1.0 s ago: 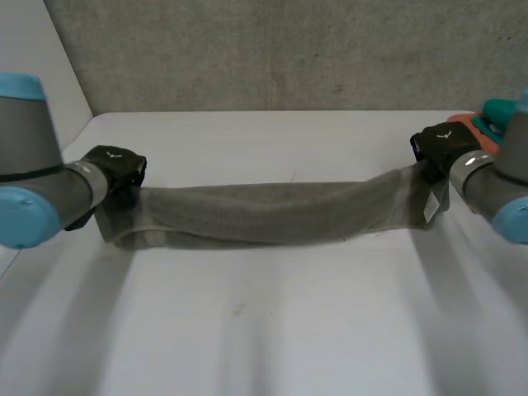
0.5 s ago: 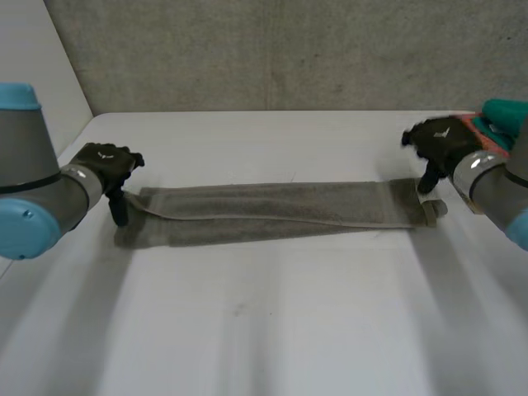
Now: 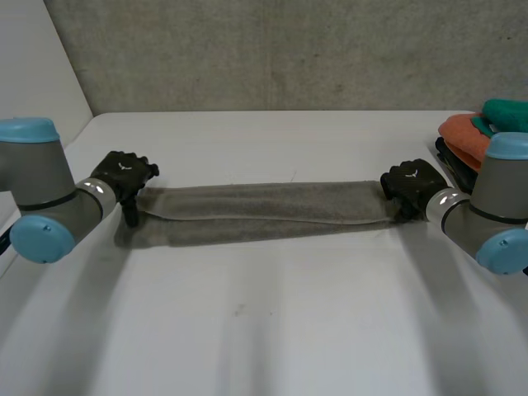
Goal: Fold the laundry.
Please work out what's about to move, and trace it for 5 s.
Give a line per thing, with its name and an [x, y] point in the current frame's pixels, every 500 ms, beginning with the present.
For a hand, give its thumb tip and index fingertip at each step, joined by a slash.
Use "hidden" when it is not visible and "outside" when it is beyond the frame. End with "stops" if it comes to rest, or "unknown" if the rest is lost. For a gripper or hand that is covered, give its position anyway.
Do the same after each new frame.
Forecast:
gray towel: [276, 212] [276, 212] [261, 111] [246, 158] [200, 192] [207, 204] [250, 202] [276, 207] [274, 224] [272, 241] [273, 183]
left robot hand: [134, 225]/[155, 174] [144, 221]/[152, 201] [101, 17]/[108, 5] [139, 122]/[147, 101] [113, 110]/[132, 74] [110, 122]/[128, 87] [122, 152]/[131, 127] [126, 180]/[132, 162] [118, 206]/[129, 188] [110, 233]/[126, 215] [109, 183]/[119, 165]
right robot hand: [400, 219]/[387, 196] [406, 209]/[393, 195] outside [380, 120]/[366, 66] [276, 173]/[258, 140] [265, 189]/[247, 155] [317, 179]/[299, 133] [363, 185]/[344, 136] [402, 213]/[377, 177] [440, 242]/[411, 219] [451, 179]/[429, 160]

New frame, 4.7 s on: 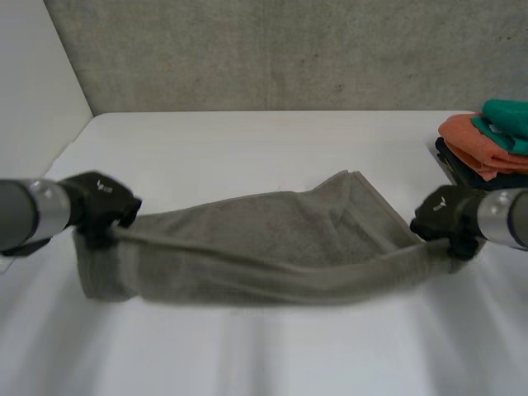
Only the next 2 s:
gray towel: [271, 248] [275, 140] [278, 125] [283, 212] [289, 233]
left robot hand: [106, 243]/[125, 226] [110, 143]/[116, 124] [115, 144]/[117, 125] [114, 240]/[125, 220] [108, 246]/[122, 225]
right robot hand: [455, 253]/[424, 236] [448, 130]/[432, 110] [450, 132]/[436, 110] [463, 236]/[439, 215] [468, 221]/[442, 203]

